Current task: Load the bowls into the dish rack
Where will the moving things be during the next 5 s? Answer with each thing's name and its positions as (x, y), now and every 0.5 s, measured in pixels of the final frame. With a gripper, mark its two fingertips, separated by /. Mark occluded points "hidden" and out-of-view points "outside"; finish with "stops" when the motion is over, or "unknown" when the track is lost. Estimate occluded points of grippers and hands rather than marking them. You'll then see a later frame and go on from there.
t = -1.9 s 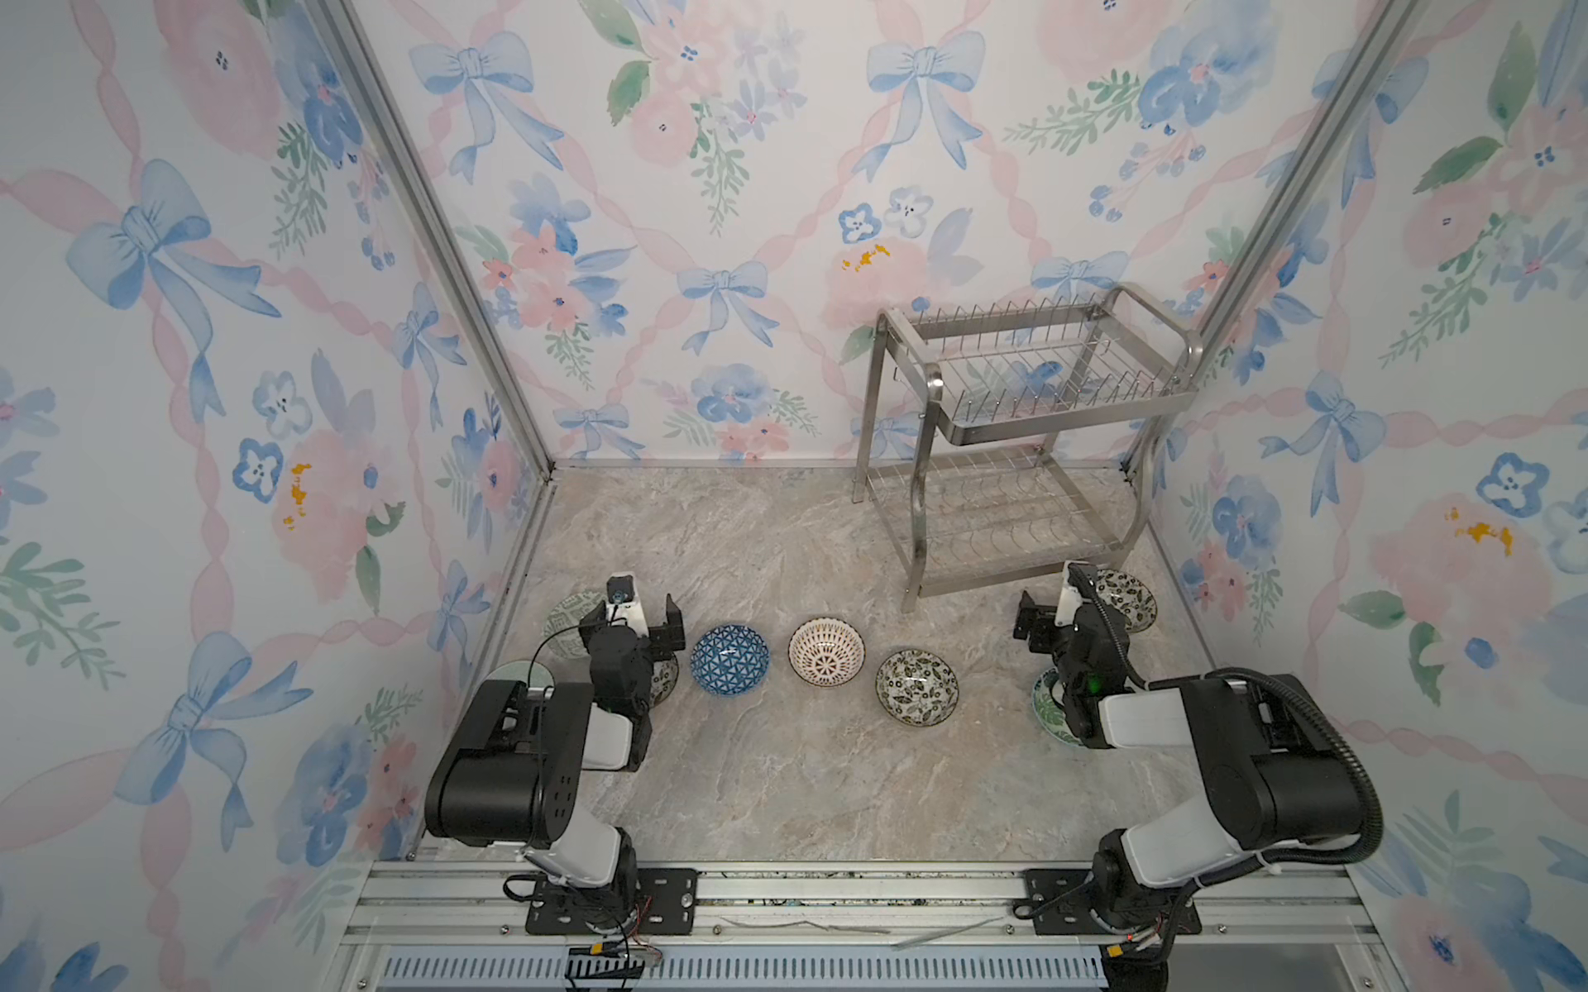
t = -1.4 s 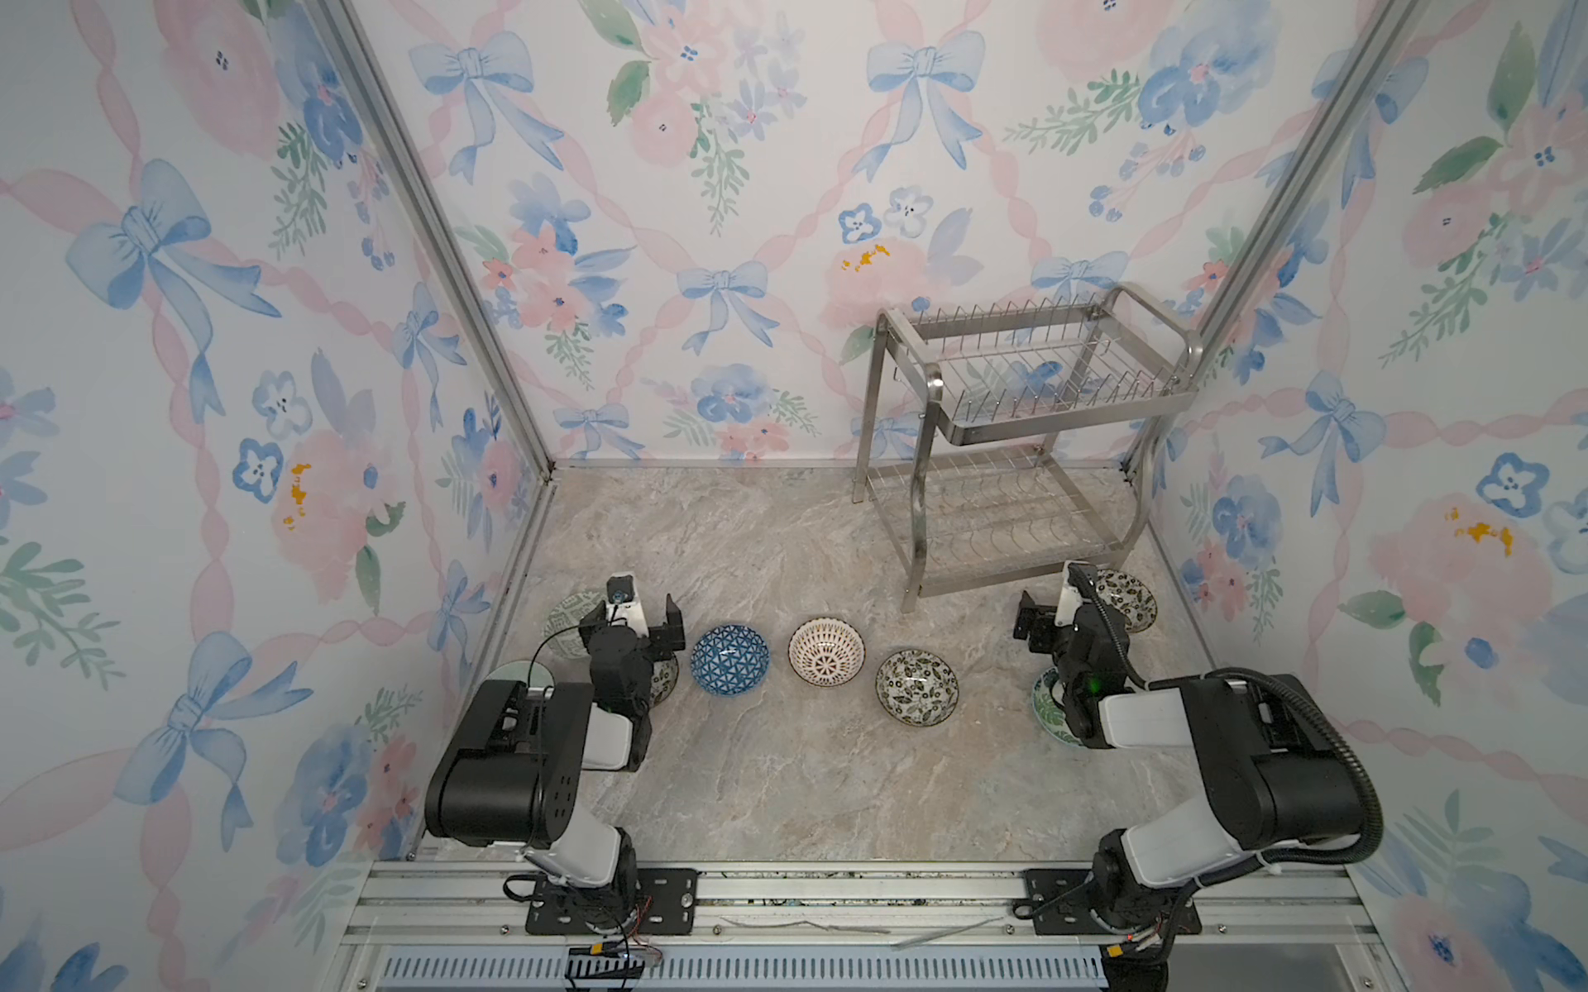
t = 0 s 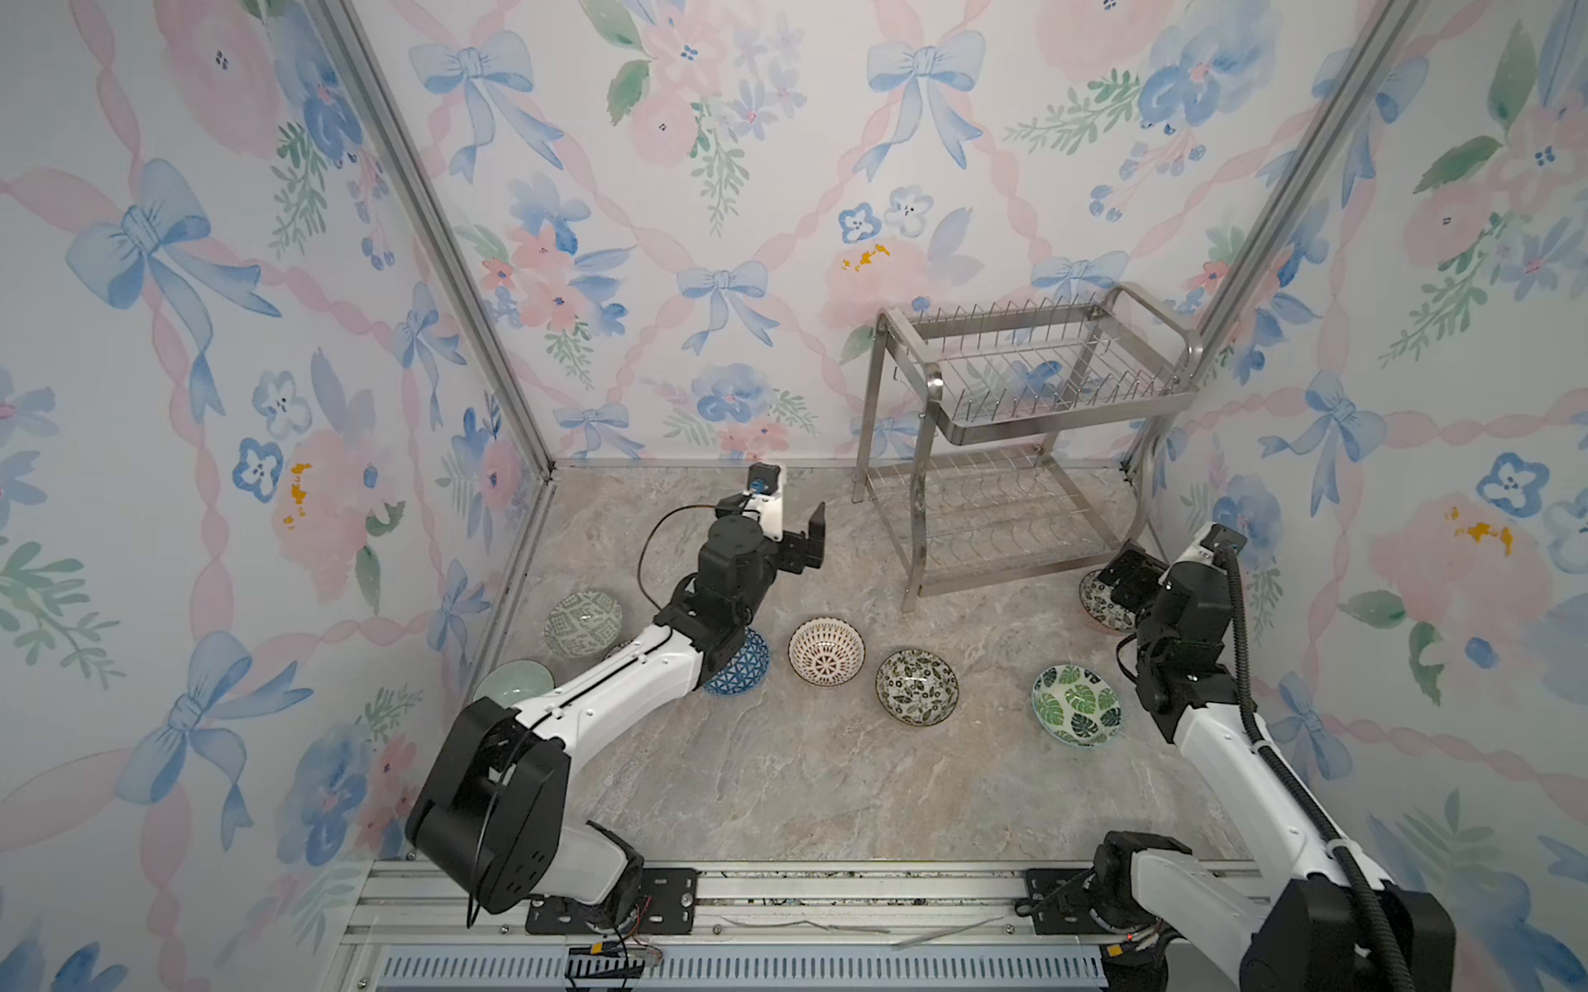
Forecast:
steel two-tier dish rack: (1017, 436) (1017, 436) (1017, 436) (1010, 436) (1002, 439) (997, 440) (991, 442) (981, 444) (957, 451) (929, 458) (893, 461)
robot's left gripper: (762, 491)/(827, 507) (880, 489)/(941, 514) (899, 482)/(936, 488) (908, 480)/(923, 483) (894, 484)/(909, 487) (889, 488)/(903, 491) (877, 491)/(892, 494) (864, 492)/(879, 495) (838, 491)/(853, 493) (789, 493)/(804, 494) (748, 499)/(765, 499)
robot's right gripper: (1128, 544)/(1192, 578) (1113, 529)/(1174, 561) (1115, 515)/(1174, 546) (1126, 504)/(1182, 534) (1114, 469)/(1169, 490) (1103, 449)/(1141, 460) (1110, 448)/(1127, 451) (1102, 454)/(1119, 456) (1084, 462)/(1100, 464) (1044, 479)/(1060, 479) (1010, 494)/(1025, 494)

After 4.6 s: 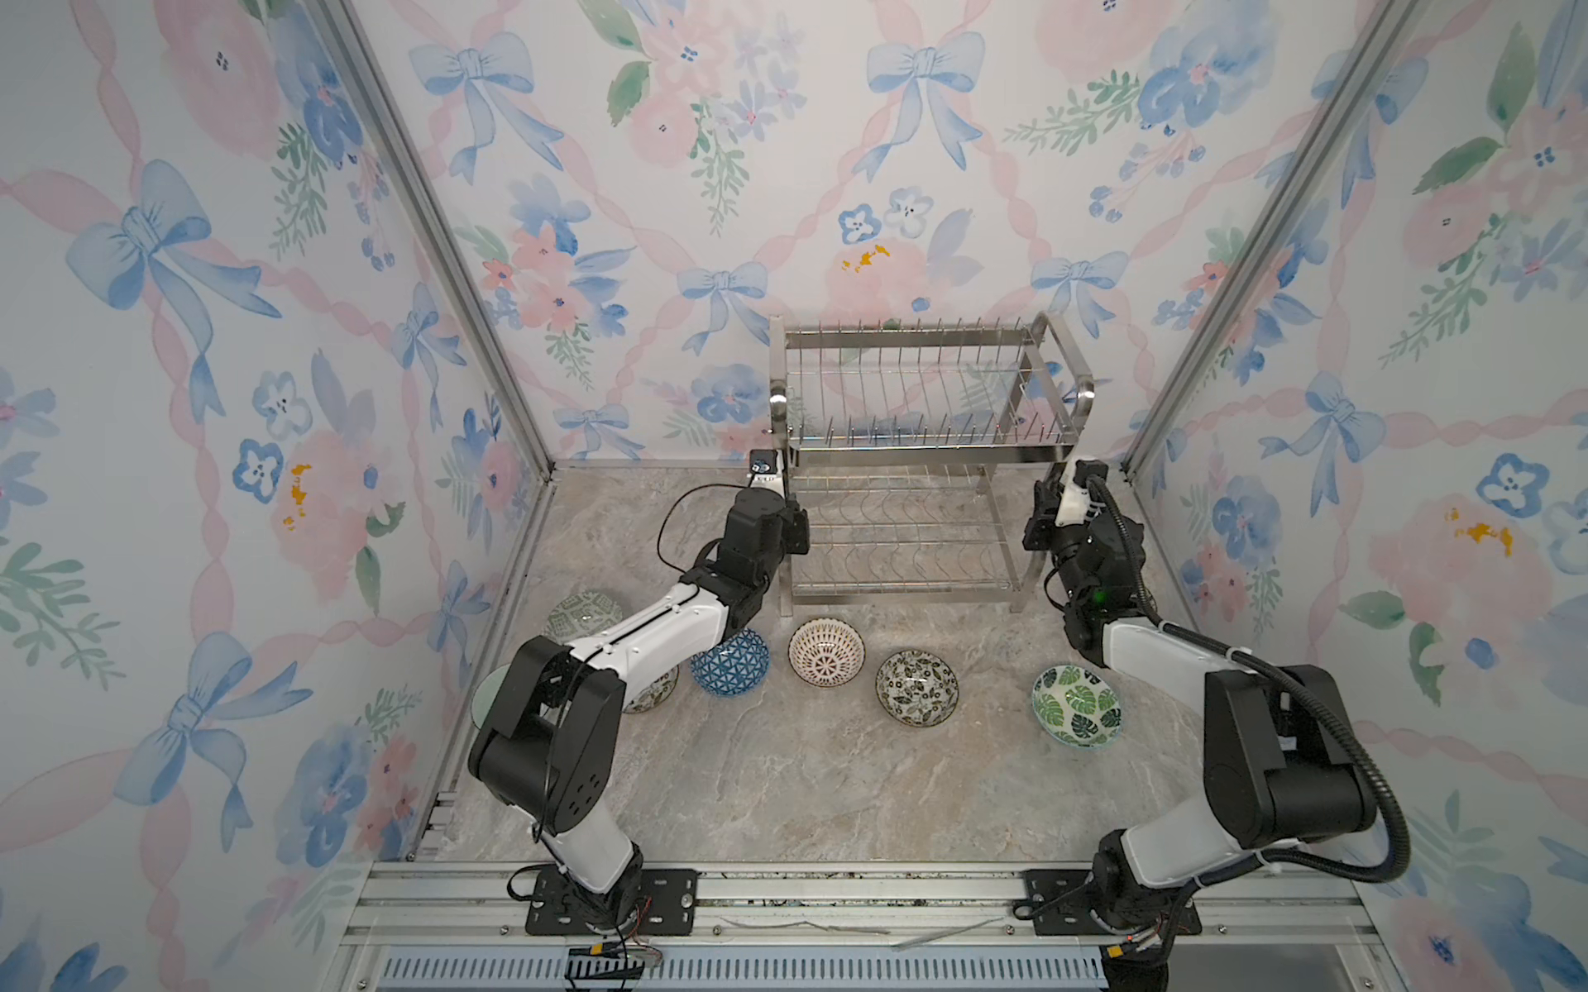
steel two-tier dish rack: (921, 459) (886, 461) (853, 463) (825, 463) stops
robot's left gripper: (778, 495)/(794, 496) (742, 499)/(759, 499) (709, 498)/(727, 496) (681, 496)/(699, 493) (676, 497)/(696, 492) (679, 498)/(700, 492) (684, 499)/(707, 491) (679, 509)/(725, 495) (666, 520)/(726, 502) (671, 542)/(731, 526) (704, 562)/(765, 557)
robot's right gripper: (1037, 483)/(1052, 483) (1005, 497)/(1020, 496) (972, 503)/(987, 502) (942, 497)/(956, 495) (935, 494)/(949, 493) (937, 489)/(951, 487) (942, 485)/(956, 483) (944, 486)/(958, 485) (938, 511)/(977, 509) (936, 524)/(996, 521) (926, 553)/(986, 554)

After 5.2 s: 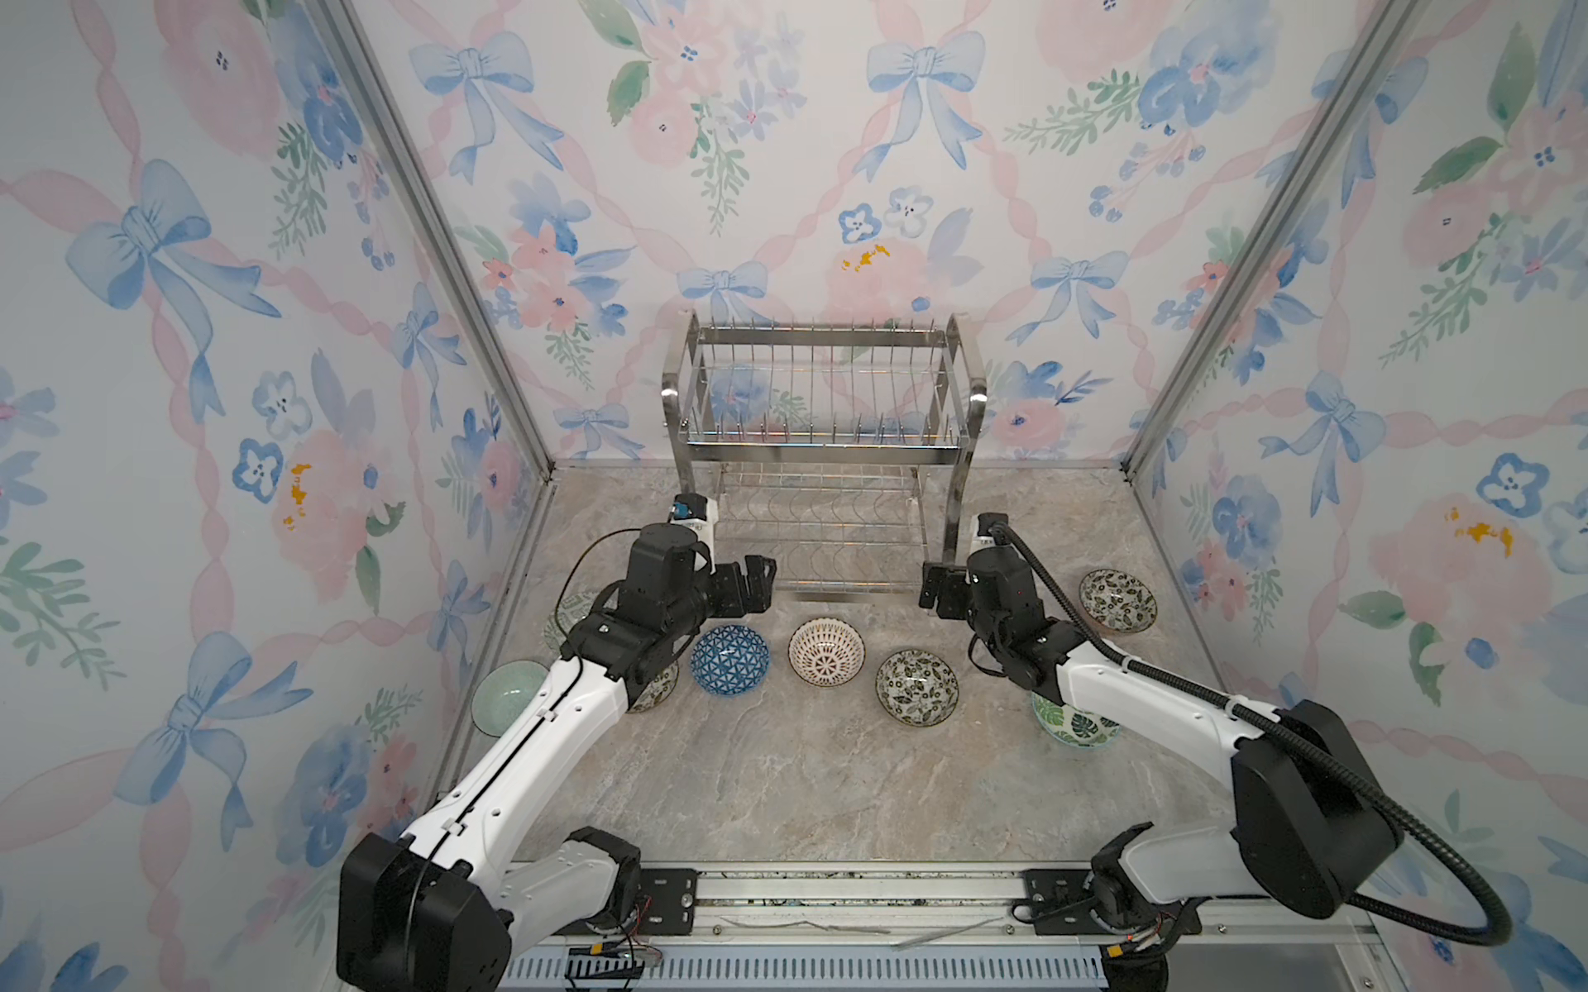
robot's left gripper: (716, 568)/(777, 566) (756, 595)/(816, 603) (773, 594)/(835, 611) (755, 575)/(819, 593) (722, 618)/(780, 616) (708, 658)/(750, 632) (702, 671)/(738, 639) (701, 668)/(738, 637) (697, 669)/(734, 637) (697, 670)/(734, 638) (694, 646)/(733, 617)
robot's right gripper: (925, 566)/(984, 570) (939, 565)/(998, 573) (946, 558)/(1007, 561) (950, 582)/(1015, 575) (882, 613)/(945, 605) (797, 643)/(858, 634) (781, 648)/(823, 642) (781, 658)/(813, 651) (787, 666)/(809, 661) (798, 655)/(806, 653) (798, 655)/(804, 653)

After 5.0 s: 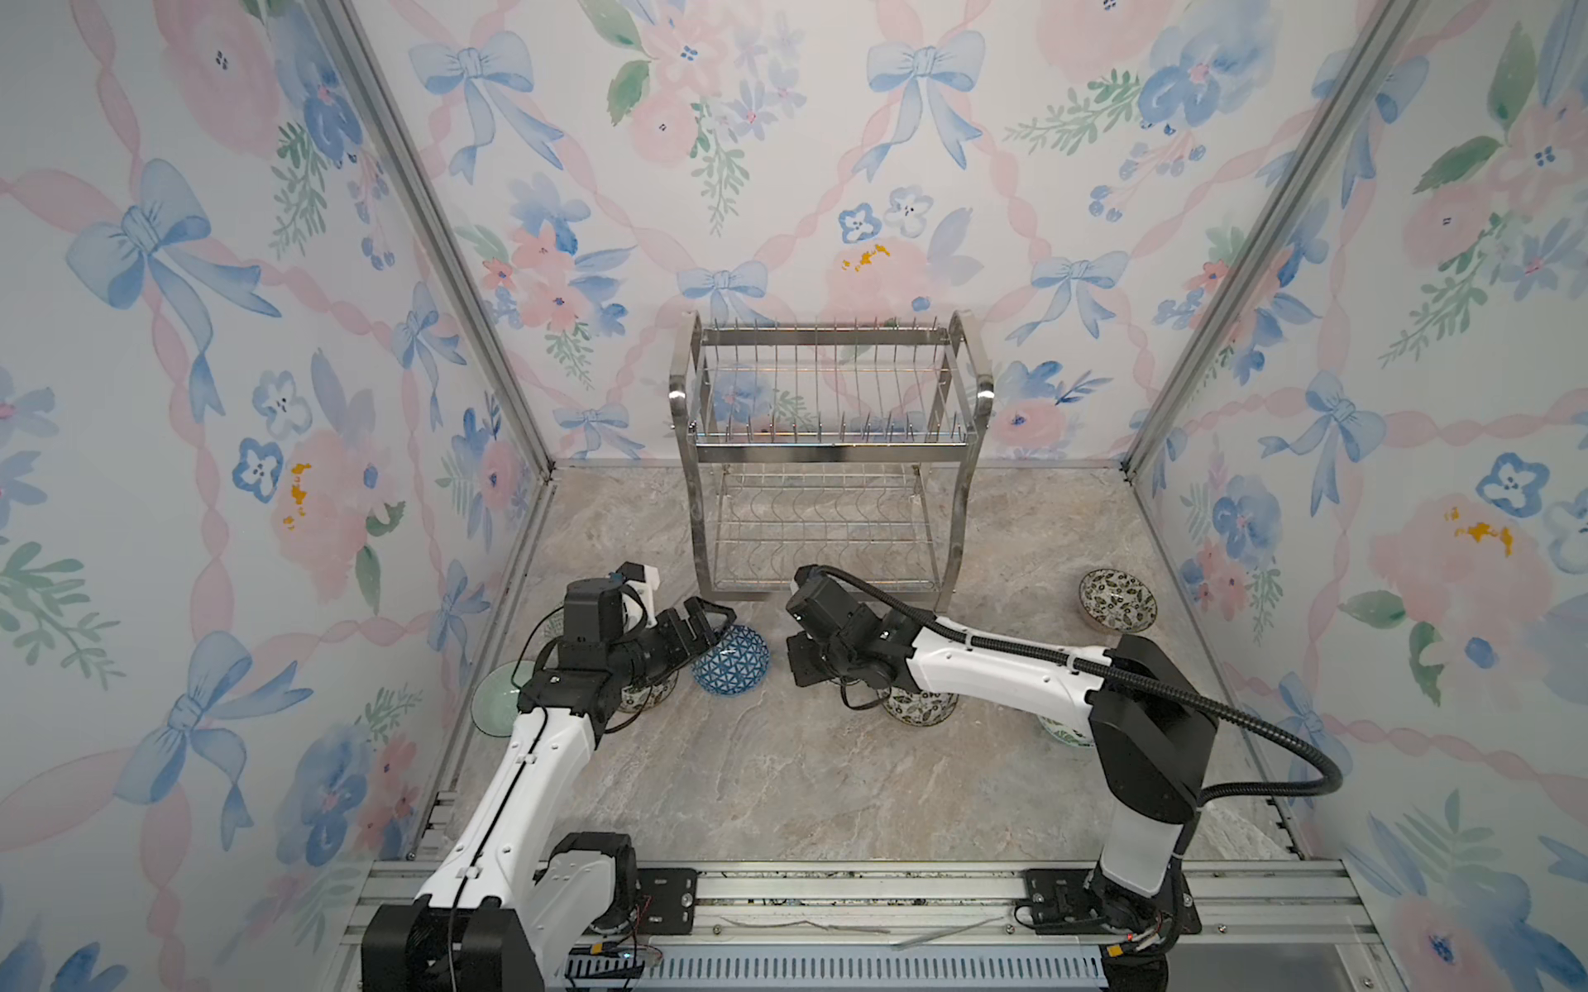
white bowl with red-brown pattern: hidden (824, 548) (808, 535) (781, 514) (755, 493) (739, 487) stops
robot's left gripper: (694, 644)/(733, 614) (695, 623)/(737, 600) (713, 586)/(754, 572) (726, 582)/(764, 571) (729, 581)/(766, 569) (727, 586)/(762, 570) stops
robot's right gripper: (798, 652)/(803, 651) (796, 577)/(801, 576) (788, 556)/(792, 555) (775, 516)/(778, 516) (749, 485)/(753, 486) (731, 484)/(734, 485) stops

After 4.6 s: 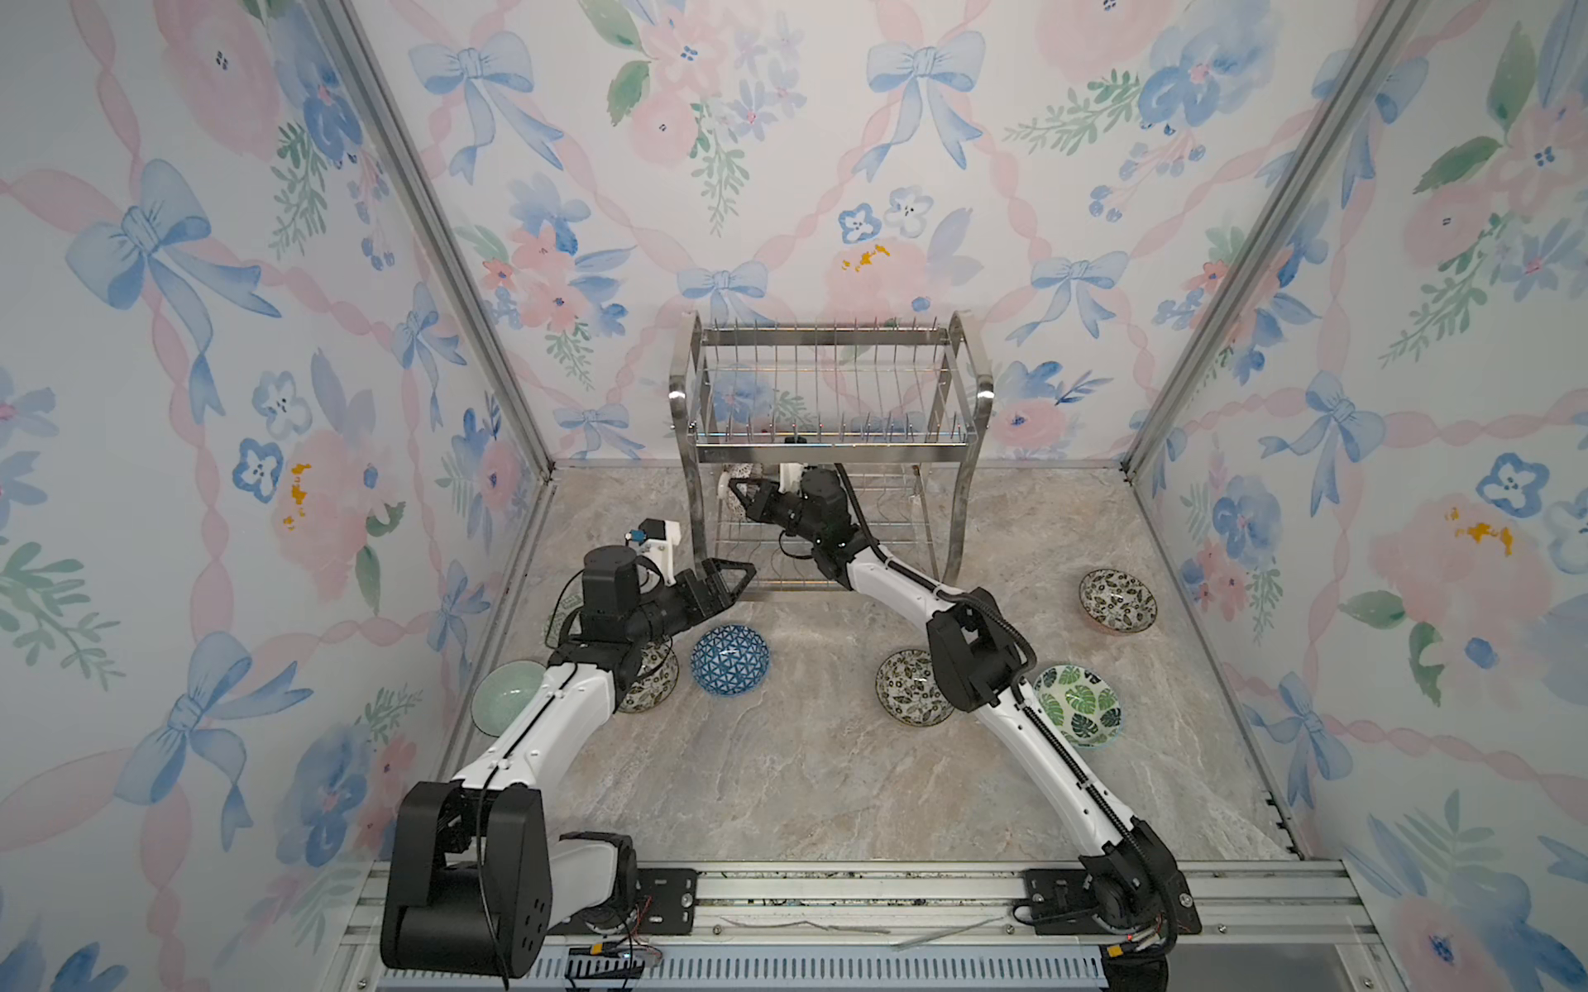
robot's left gripper: (720, 589)/(753, 570) (717, 590)/(752, 571) (715, 590)/(765, 580) (711, 571)/(771, 569) (707, 572)/(768, 570) (701, 571)/(761, 567) (696, 570)/(755, 565) (691, 571)/(750, 562) (680, 599)/(736, 582) (680, 641)/(738, 625) (683, 653)/(736, 643)
robot's right gripper: (731, 481)/(734, 481) (730, 481)/(734, 482) (731, 482)/(735, 483) (733, 483)/(739, 484) (732, 486)/(740, 488) (732, 485)/(742, 487) (737, 481)/(751, 484) (751, 499)/(768, 501) (761, 530)/(784, 529) (780, 567)/(825, 555) (830, 579)/(878, 563)

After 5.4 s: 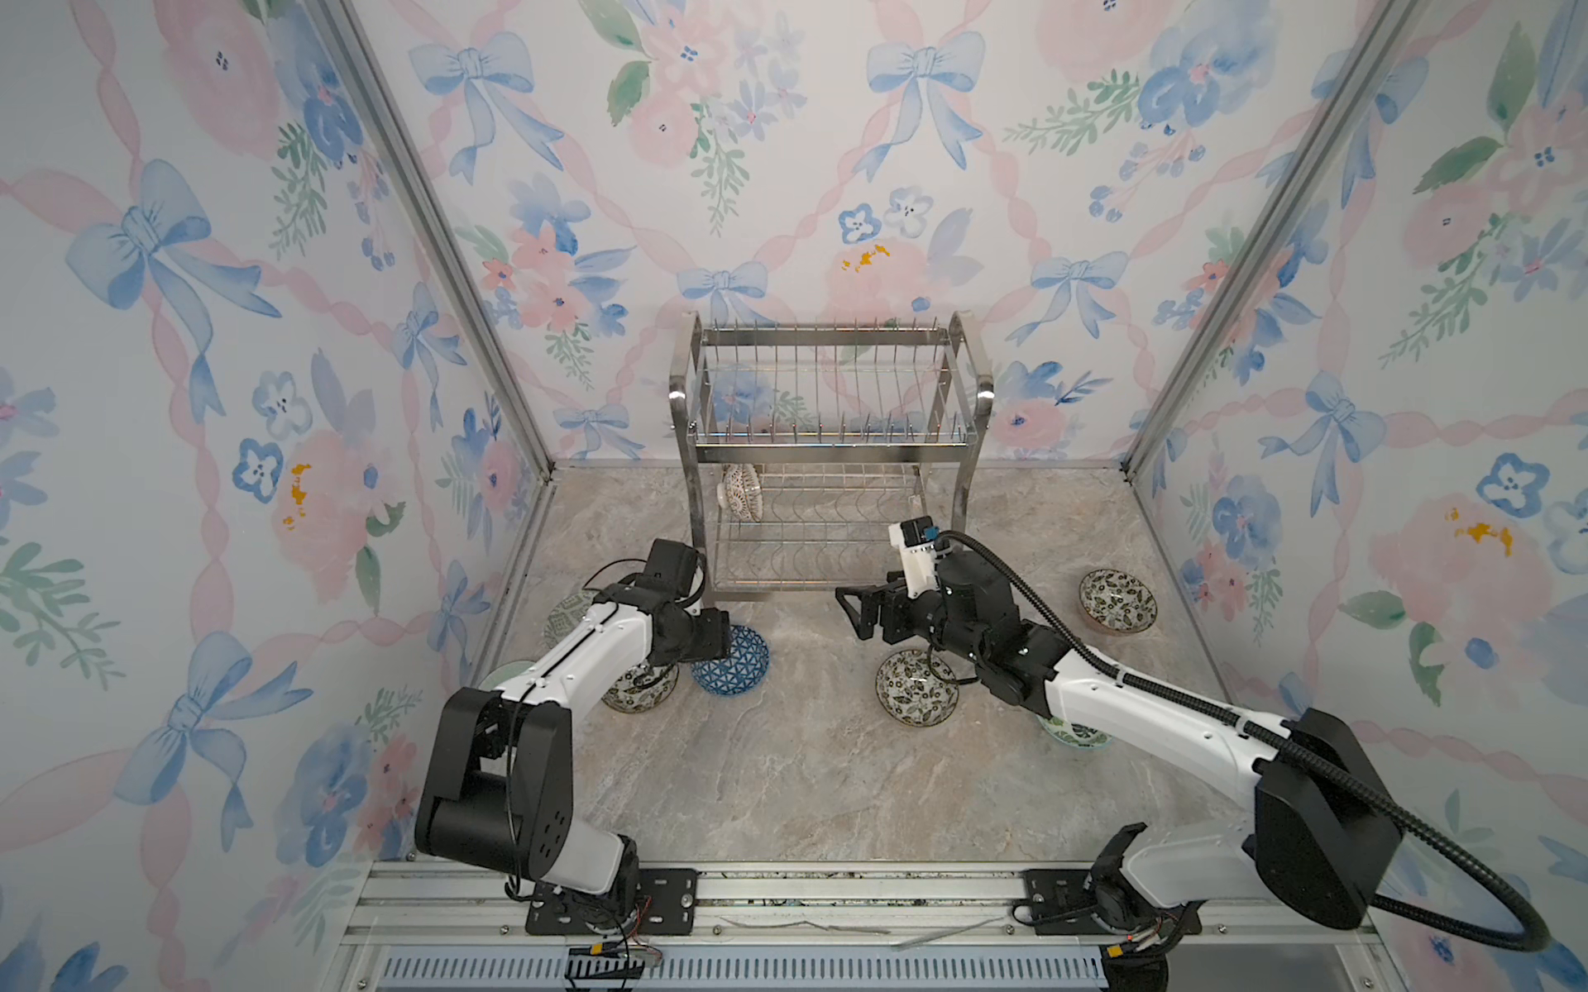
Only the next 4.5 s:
blue patterned bowl: (730, 657) (734, 657) (769, 652) (831, 665) (841, 667) hidden hidden hidden hidden hidden
robot's left gripper: (686, 650)/(730, 644) (701, 653)/(720, 651) (737, 651)/(741, 651) (805, 660)/(808, 660) (795, 642)/(821, 643) (712, 635)/(764, 619) (705, 682)/(746, 655) stops
robot's right gripper: (838, 592)/(887, 576) (859, 586)/(909, 573) (860, 623)/(909, 599) (878, 640)/(931, 614) (879, 648)/(933, 622) (836, 665)/(893, 640) (791, 678)/(849, 654) (789, 683)/(825, 667) (796, 685)/(815, 676) (796, 672)/(801, 669)

